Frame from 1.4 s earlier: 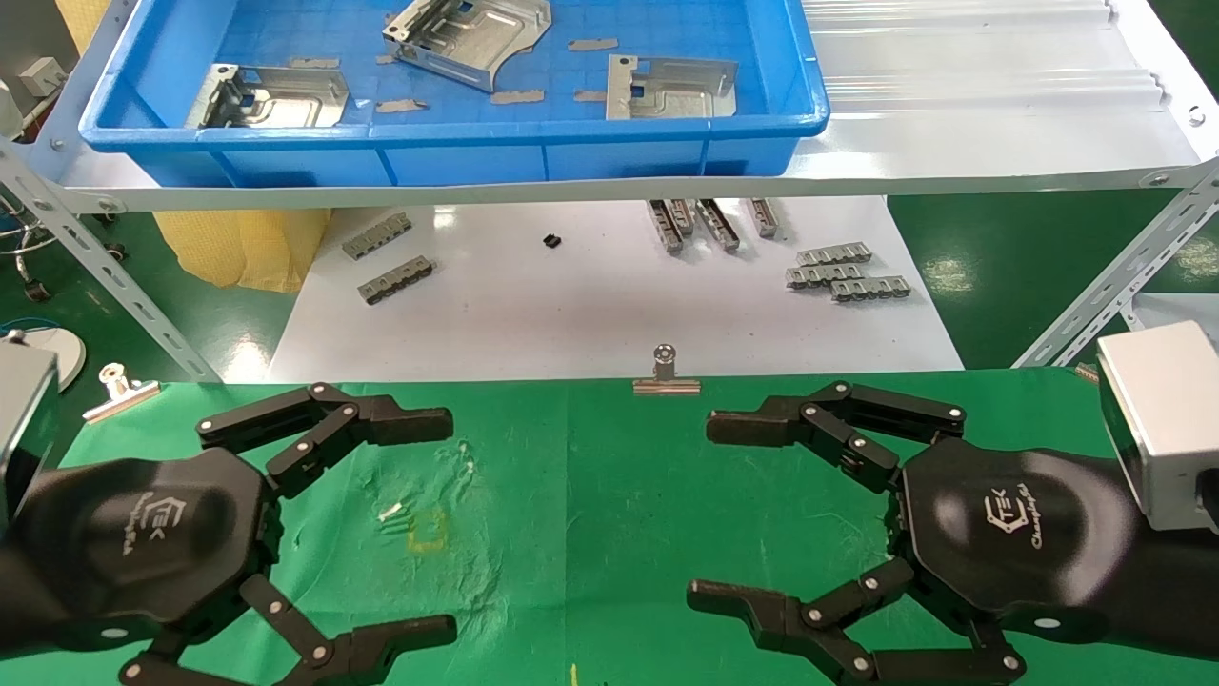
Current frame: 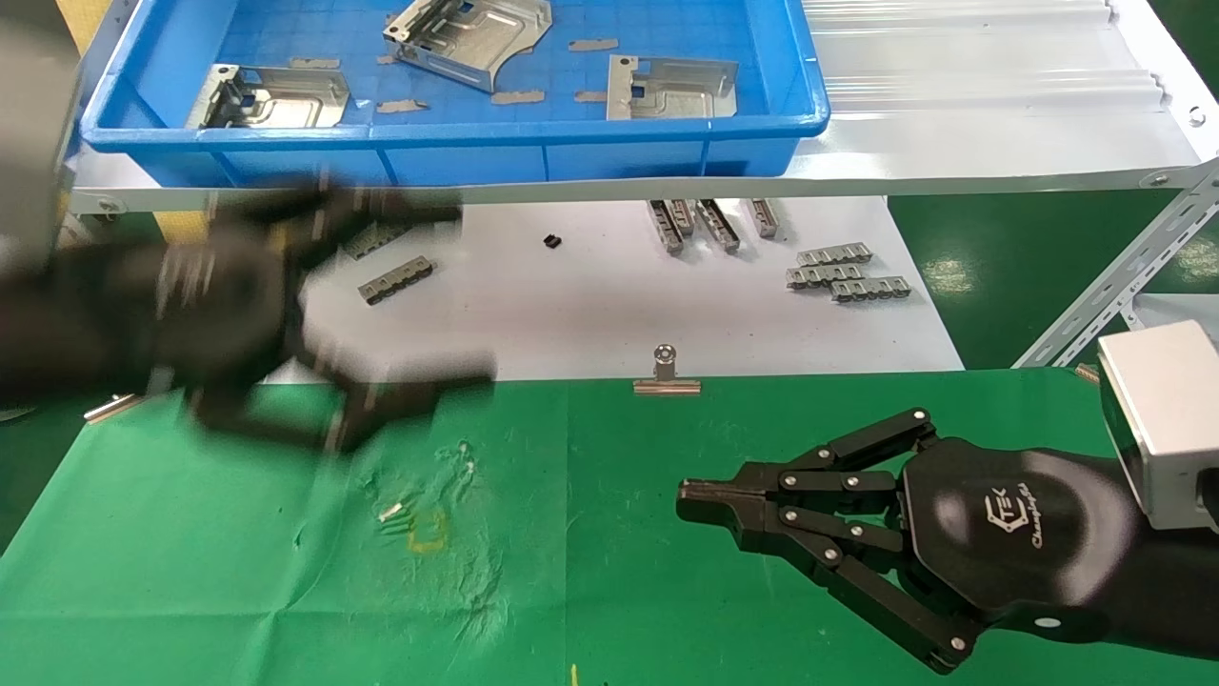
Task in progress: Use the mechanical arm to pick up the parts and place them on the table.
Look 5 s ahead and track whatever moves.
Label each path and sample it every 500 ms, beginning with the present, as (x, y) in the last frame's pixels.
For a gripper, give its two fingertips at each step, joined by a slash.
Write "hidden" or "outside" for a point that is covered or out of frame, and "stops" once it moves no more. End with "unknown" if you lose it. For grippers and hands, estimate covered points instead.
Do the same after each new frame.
stamped metal bracket with curved cutout: (470, 30) (470, 30) (470, 30) (470, 30) (469, 24) (466, 32) (490, 189) (481, 381) (433, 568) (429, 531) (427, 516)
robot's left gripper: (490, 285)/(455, 168) outside (486, 5)/outside (475, 11)/outside outside outside (525, 55)/(519, 40) (469, 364)/(468, 348) (435, 498)/(436, 484) (435, 475)/(436, 459) (465, 490)/(466, 451)
robot's right gripper: (680, 512)/(680, 502) (680, 512)/(680, 502) (680, 512)/(680, 502) (680, 512)/(680, 502) (680, 512)/(680, 502) (680, 517)/(681, 497) (683, 548)/(687, 470) (701, 596)/(706, 435) (714, 619)/(719, 421) stops

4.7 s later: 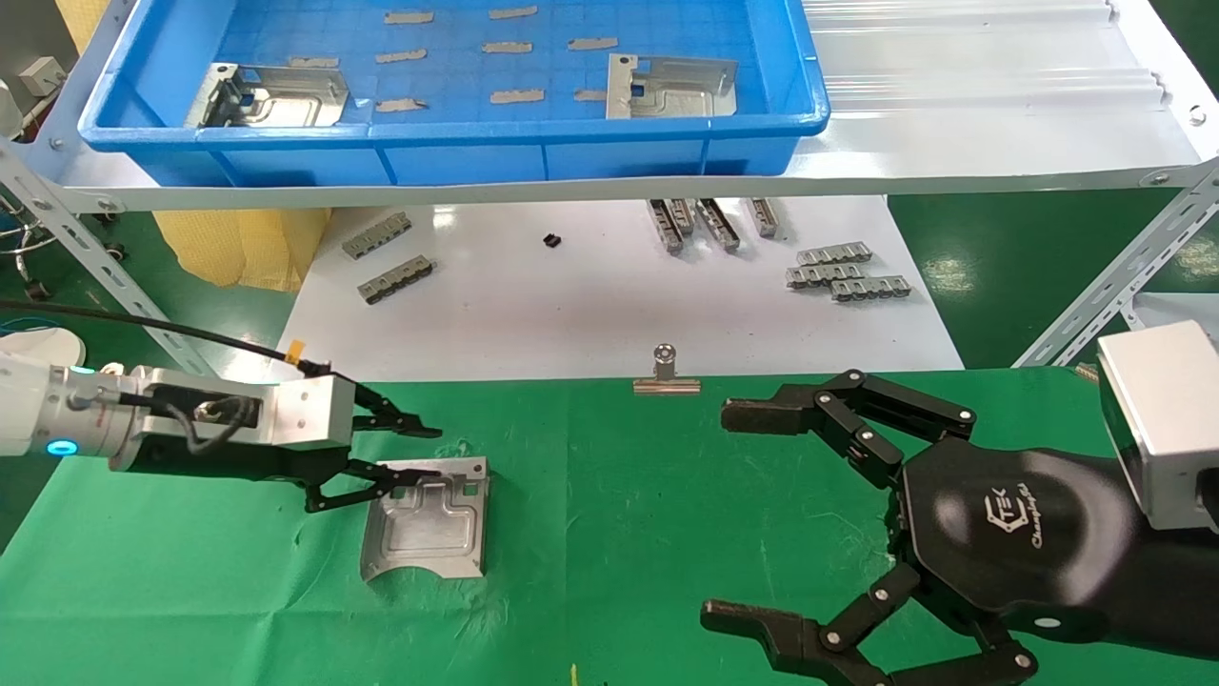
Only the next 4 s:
robot's left gripper: (448, 477)/(449, 455) (466, 496)/(465, 443) (473, 502)/(468, 419) (484, 492)/(472, 395) (480, 494)/(464, 385) (463, 541)/(450, 402) (448, 623)/(446, 444) (449, 614)/(446, 440) (450, 609)/(446, 437)

